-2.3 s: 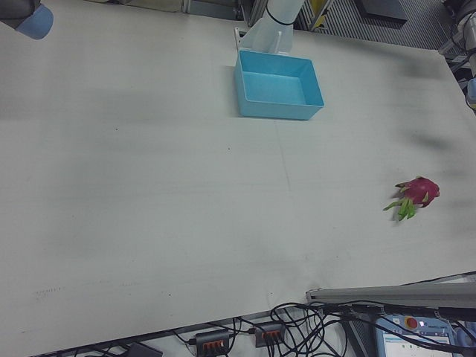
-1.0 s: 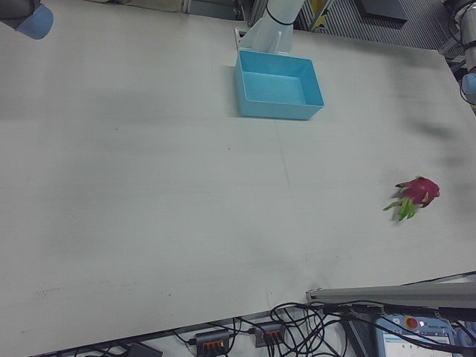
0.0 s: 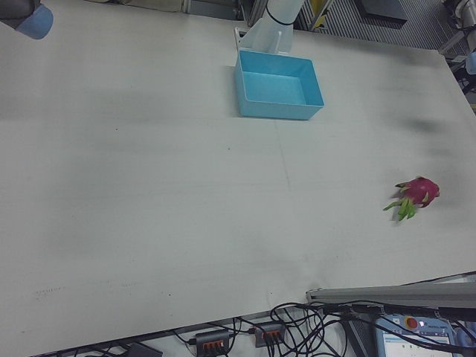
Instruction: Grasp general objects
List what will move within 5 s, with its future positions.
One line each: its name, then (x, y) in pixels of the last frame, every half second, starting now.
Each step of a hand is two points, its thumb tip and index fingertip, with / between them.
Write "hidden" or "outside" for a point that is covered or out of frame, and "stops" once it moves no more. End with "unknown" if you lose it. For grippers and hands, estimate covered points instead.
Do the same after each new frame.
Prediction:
white five-fingered robot hand: outside outside outside (463, 158)/(466, 177) (445, 162)/(448, 186) (428, 167)/(430, 196) (429, 171)/(428, 201) (429, 174)/(424, 203) (425, 178)/(416, 204) (423, 182)/(411, 204) (421, 183)/(411, 202)

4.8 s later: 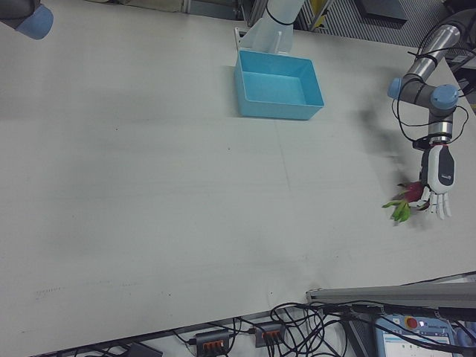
pink dragon fruit: (414, 198) (413, 196) (413, 191) (414, 185) (415, 179) (415, 172) (394, 155) (372, 138) (348, 109) (322, 78) (297, 46)
white five-fingered robot hand: (422, 183)/(410, 205) (421, 184)/(412, 197) (420, 184)/(411, 190) (421, 179)/(411, 184) (422, 173)/(412, 178) (421, 165)/(411, 170) (400, 151)/(388, 153) (380, 136)/(366, 135) (353, 108)/(340, 104) (326, 78)/(314, 70) (298, 49)/(288, 36)

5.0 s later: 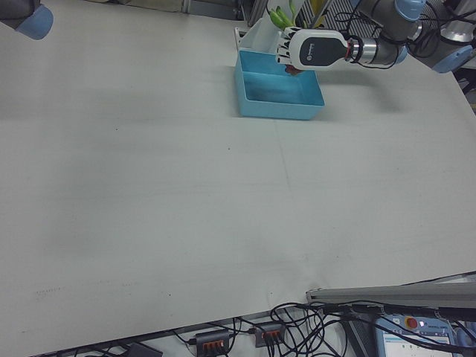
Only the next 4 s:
pink dragon fruit: (295, 44) (296, 60) (297, 77) (297, 88) stops
white five-fingered robot hand: (296, 46)/(286, 33) (296, 47)/(284, 33) (295, 48)/(282, 33) (308, 56)/(294, 41) (350, 79)/(337, 70) (386, 105)/(372, 101) (413, 129)/(406, 135) (437, 151)/(443, 170) (451, 164)/(466, 191)

